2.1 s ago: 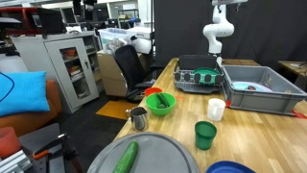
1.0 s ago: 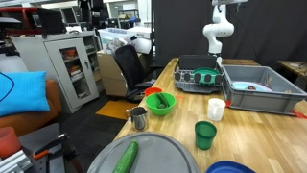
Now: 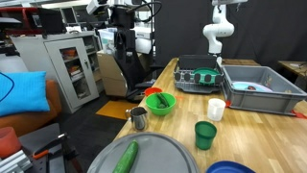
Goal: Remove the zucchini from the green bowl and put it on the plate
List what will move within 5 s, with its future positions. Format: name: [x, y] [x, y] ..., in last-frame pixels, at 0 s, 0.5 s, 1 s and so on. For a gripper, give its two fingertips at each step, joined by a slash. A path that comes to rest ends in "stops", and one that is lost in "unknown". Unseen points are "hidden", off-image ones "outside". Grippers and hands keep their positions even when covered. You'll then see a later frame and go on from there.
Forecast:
gripper: [130, 62]/[121, 59] [133, 66]/[123, 64] [151, 82]/[136, 82] [156, 88]/[140, 88] [156, 87]/[141, 87] [165, 92]/[149, 93] [168, 97]/[152, 99] [168, 99]/[152, 101] [169, 104]/[152, 106] [167, 107]/[156, 108] [167, 103]/[161, 104]

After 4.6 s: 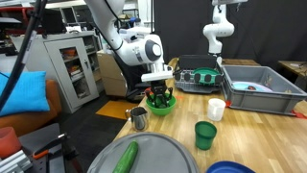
dark green zucchini: [163, 100] [163, 99] [164, 98] [162, 94] [157, 103] [153, 125] [154, 136] [156, 148] [156, 152] [155, 151] [151, 152]
gripper: [167, 107]/[157, 108] [168, 102]/[162, 102] [167, 98]/[161, 99] [166, 94]/[160, 95] [162, 100]/[155, 100] [147, 138]/[142, 134] [142, 157]/[139, 150] [152, 160]/[150, 152] [157, 155]/[155, 146] [154, 155]/[151, 148] [155, 158]/[149, 141]

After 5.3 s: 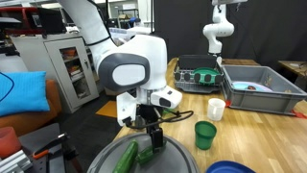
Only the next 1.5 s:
gripper: [157, 150]/[149, 133] [154, 139]/[146, 123] stops

